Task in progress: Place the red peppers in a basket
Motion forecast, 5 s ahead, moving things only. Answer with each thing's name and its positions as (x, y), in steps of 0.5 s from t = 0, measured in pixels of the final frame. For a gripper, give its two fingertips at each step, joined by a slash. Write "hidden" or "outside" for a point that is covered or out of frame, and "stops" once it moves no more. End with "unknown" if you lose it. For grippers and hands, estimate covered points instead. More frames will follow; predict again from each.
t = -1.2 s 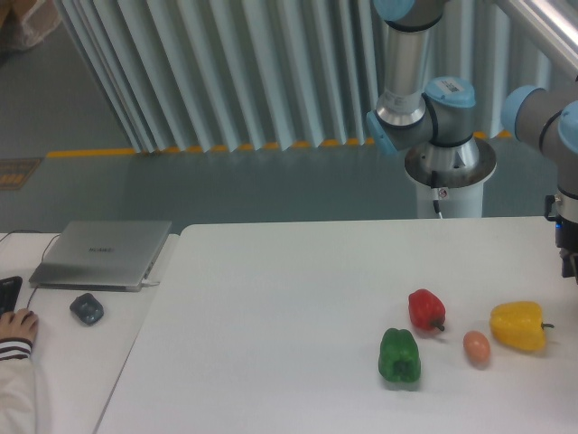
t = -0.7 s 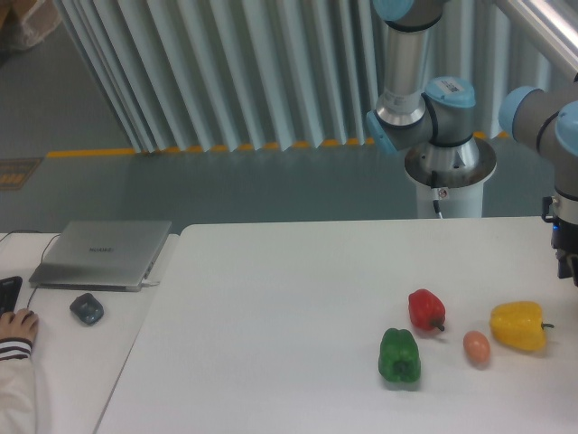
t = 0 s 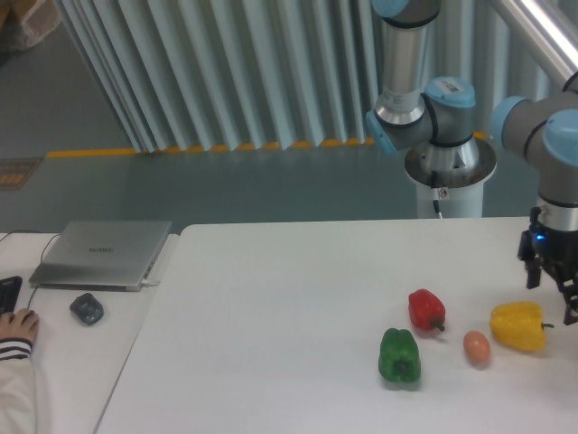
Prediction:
red bell pepper: (426, 310) (426, 310) (426, 310) (426, 310) (426, 310) (426, 310) (426, 310) (427, 310) (425, 302) (460, 290) (506, 282)
gripper: (571, 321)/(535, 288) (515, 325)/(475, 296) (505, 315)/(452, 305) (465, 303)/(415, 300) (438, 303)/(391, 298) (455, 303)/(408, 299) (453, 308)/(407, 304) (442, 313)/(415, 310) (435, 311)/(417, 308) (454, 297)/(435, 289) (518, 290)/(504, 277)

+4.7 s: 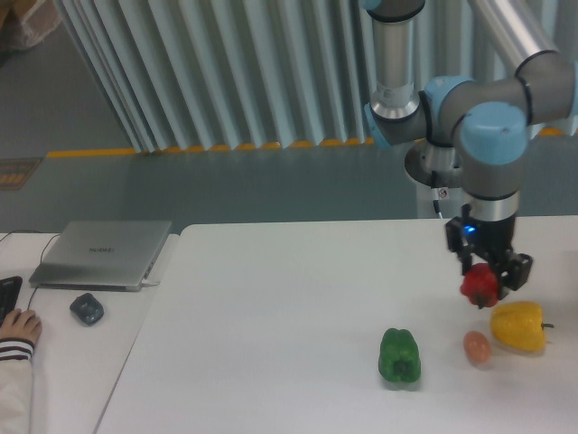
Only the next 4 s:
red bell pepper: (480, 285) (511, 281) hidden hidden hidden hidden hidden hidden hidden
gripper: (491, 293)/(474, 283) (543, 287)/(531, 273) outside outside outside outside outside outside (561, 303)/(541, 265)

